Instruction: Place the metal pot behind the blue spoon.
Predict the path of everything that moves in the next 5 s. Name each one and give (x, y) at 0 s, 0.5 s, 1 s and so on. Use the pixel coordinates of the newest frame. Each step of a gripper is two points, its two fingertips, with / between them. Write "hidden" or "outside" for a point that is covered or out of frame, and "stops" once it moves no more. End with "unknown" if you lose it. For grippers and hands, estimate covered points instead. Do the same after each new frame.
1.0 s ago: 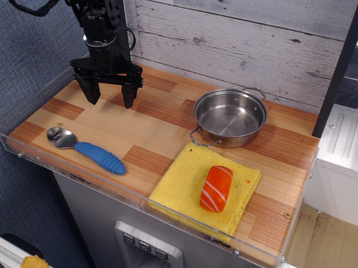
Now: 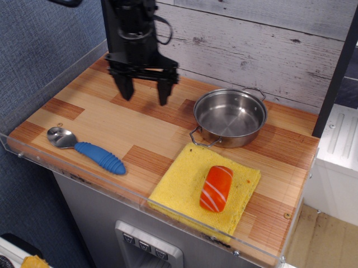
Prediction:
metal pot: (230, 118) (230, 118) (230, 118) (230, 118) (229, 118) (237, 115) (226, 104) (179, 104) (131, 104) (124, 105) (114, 108)
black robot gripper: (128, 100)/(163, 105) (162, 90)/(198, 96) (184, 99)/(219, 108) (187, 110)/(216, 119) (192, 115)/(212, 122) (200, 115)/(209, 118) (189, 104)/(196, 107) (143, 109)/(151, 110) (98, 114)/(106, 113) (90, 118)/(101, 116) (70, 123)/(98, 122)

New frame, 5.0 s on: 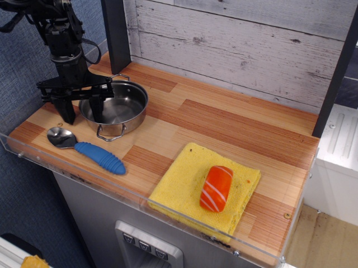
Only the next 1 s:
black robot gripper: (70, 123)/(98, 122) (70, 108)/(108, 107) (87, 99)/(129, 101)

